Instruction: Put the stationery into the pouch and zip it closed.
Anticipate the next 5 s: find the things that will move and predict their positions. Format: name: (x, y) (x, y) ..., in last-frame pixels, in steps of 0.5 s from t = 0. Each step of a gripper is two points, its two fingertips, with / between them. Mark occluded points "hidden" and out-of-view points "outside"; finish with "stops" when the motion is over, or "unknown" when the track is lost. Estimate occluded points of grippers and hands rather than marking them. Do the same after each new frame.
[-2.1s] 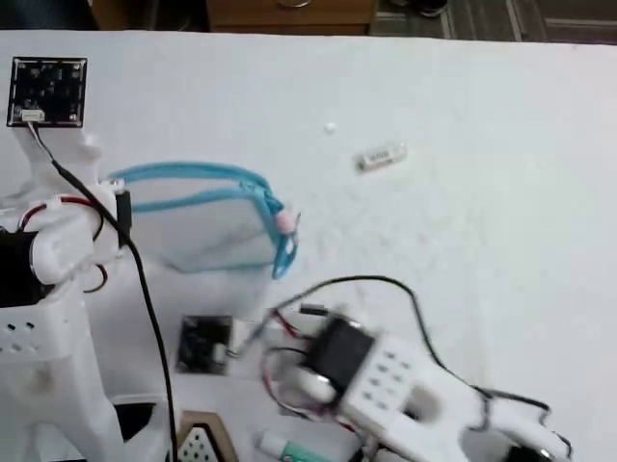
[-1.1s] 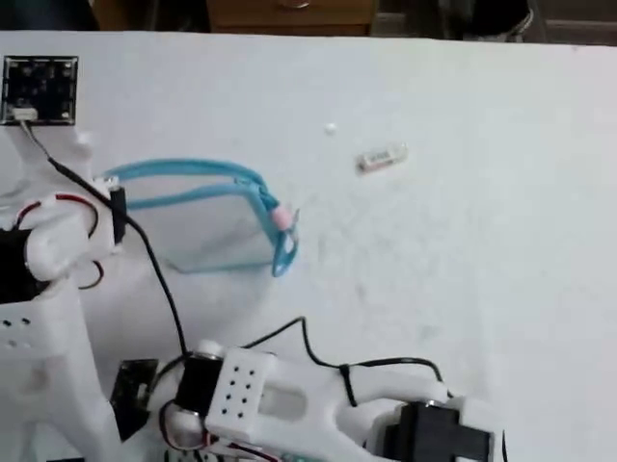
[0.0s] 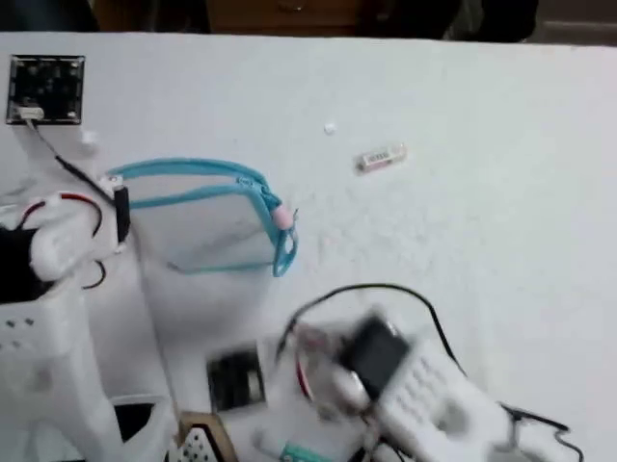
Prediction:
small white eraser: (381, 157) (381, 157) (381, 157) (381, 157) (381, 157) (384, 173) (388, 193) hidden (312, 147) (191, 117) (193, 155)
right gripper: (292, 417)/(288, 407) (327, 305)/(338, 298) (361, 193)/(388, 189) (371, 152)/(398, 167) (377, 149)/(393, 168) (382, 164)/(395, 183) (388, 183)/(399, 200) (390, 188)/(409, 195) (296, 146)/(323, 141) (177, 119)/(202, 108) (179, 156)/(204, 145)

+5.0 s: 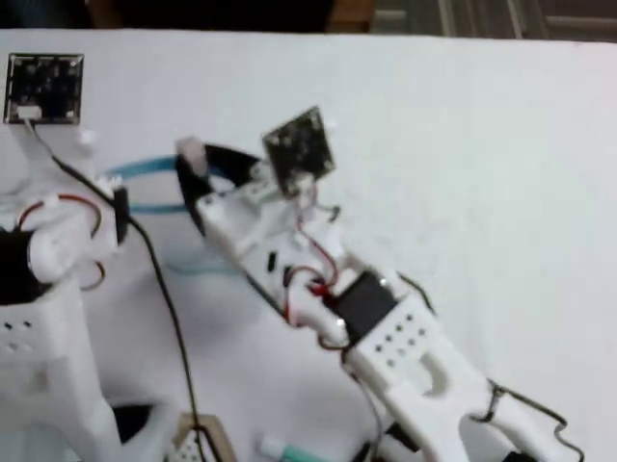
green and white glue stick: (298, 454) (298, 454) (298, 454) (298, 454) (298, 454) (298, 454) (298, 454) (288, 372) (253, 305) (245, 294) (245, 294)
right gripper: (179, 156)/(204, 145) (265, 200)/(287, 188) (351, 245)/(369, 231) (420, 286)/(434, 273) (417, 315)/(429, 310) (415, 323)/(426, 320) stops

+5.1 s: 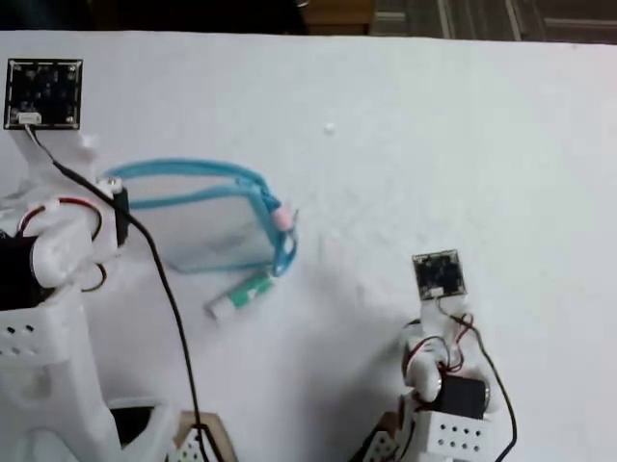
translucent blue-trimmed zipper pouch: (195, 215) (195, 215) (195, 215) (195, 213) (195, 212) (195, 210) (194, 208) (193, 205) (192, 202) (191, 199) (183, 202)
green and white glue stick: (245, 294) (245, 294) (245, 294) (248, 296) (252, 298) (255, 302) (256, 308) (257, 314) (252, 315) (246, 316) (245, 316)
right gripper: (411, 324)/(421, 321) (344, 287)/(359, 283) (282, 293)/(314, 287) (279, 292)/(315, 289) (276, 292)/(316, 291) (274, 292)/(316, 293) (272, 291)/(318, 293) (271, 291)/(319, 293) (280, 292)/(335, 288) (291, 293)/(354, 281) (285, 298)/(366, 291)

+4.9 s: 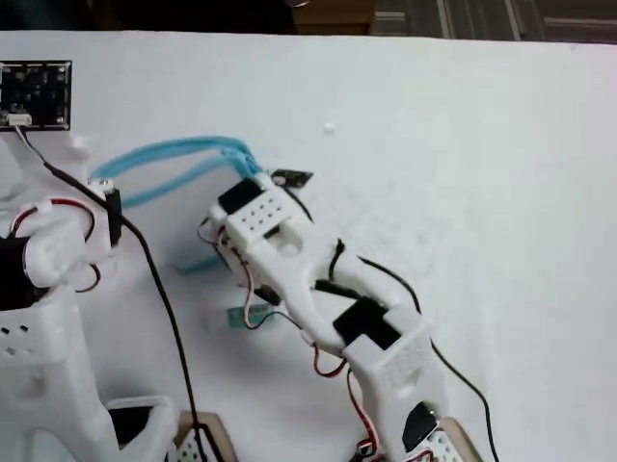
translucent blue-trimmed zipper pouch: (185, 202) (174, 199) (164, 196) (139, 204) (100, 219) (81, 226) stops
left gripper: (95, 199)/(102, 196) (89, 187)/(96, 184) (83, 175)/(90, 171) (69, 168)/(76, 164) (34, 182)/(40, 177) (10, 193)/(16, 189) stops
right gripper: (279, 303)/(359, 298) (311, 276)/(393, 264) (342, 248)/(428, 229) (374, 231)/(462, 209) (340, 268)/(404, 234) (292, 324)/(322, 273) (269, 340)/(287, 293) (253, 332)/(269, 292) (249, 330)/(257, 300) (248, 328)/(255, 304) (249, 326)/(255, 305)

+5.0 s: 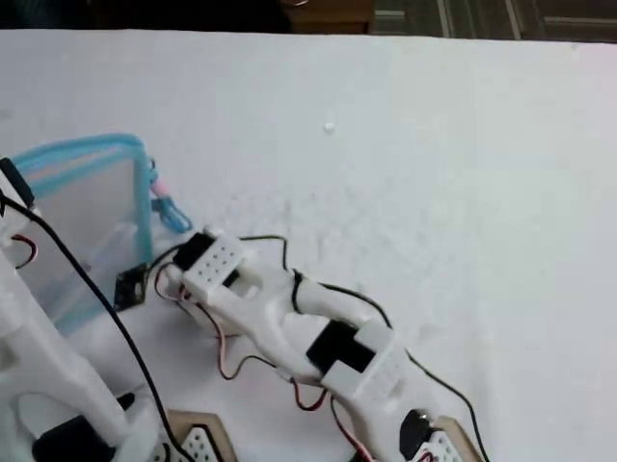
green and white glue stick: hidden (297, 334) hidden hidden (82, 104) (76, 142) (89, 167) (79, 173) (68, 178) (110, 153) (76, 204)
left gripper: (6, 195)/(12, 191) (6, 197)/(12, 192) (8, 203)/(13, 198) (12, 214)/(17, 209) (16, 226)/(22, 221) (22, 227)/(28, 222) stops
right gripper: (249, 326)/(255, 305) (276, 343)/(283, 321) (298, 280)/(313, 263) (239, 179)/(265, 170) (62, 101)/(100, 97) (56, 139)/(94, 134) (71, 167)/(105, 157) (60, 174)/(96, 164) (48, 181)/(87, 171) (94, 154)/(126, 146) (55, 212)/(91, 193)

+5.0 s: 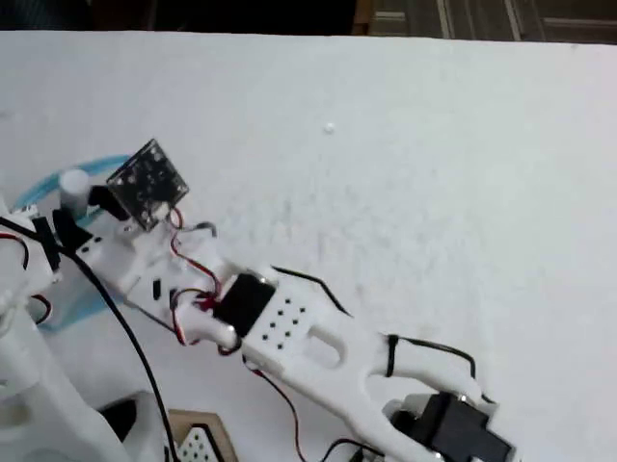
right gripper: (55, 212)/(91, 193) (128, 207)/(162, 185) (202, 202)/(234, 177) (163, 264)/(218, 212) (161, 212)/(221, 174) (172, 218)/(225, 170) (161, 213)/(215, 171) (134, 223)/(188, 179) (158, 221)/(210, 180) (149, 210)/(201, 168) (171, 159)/(206, 127)

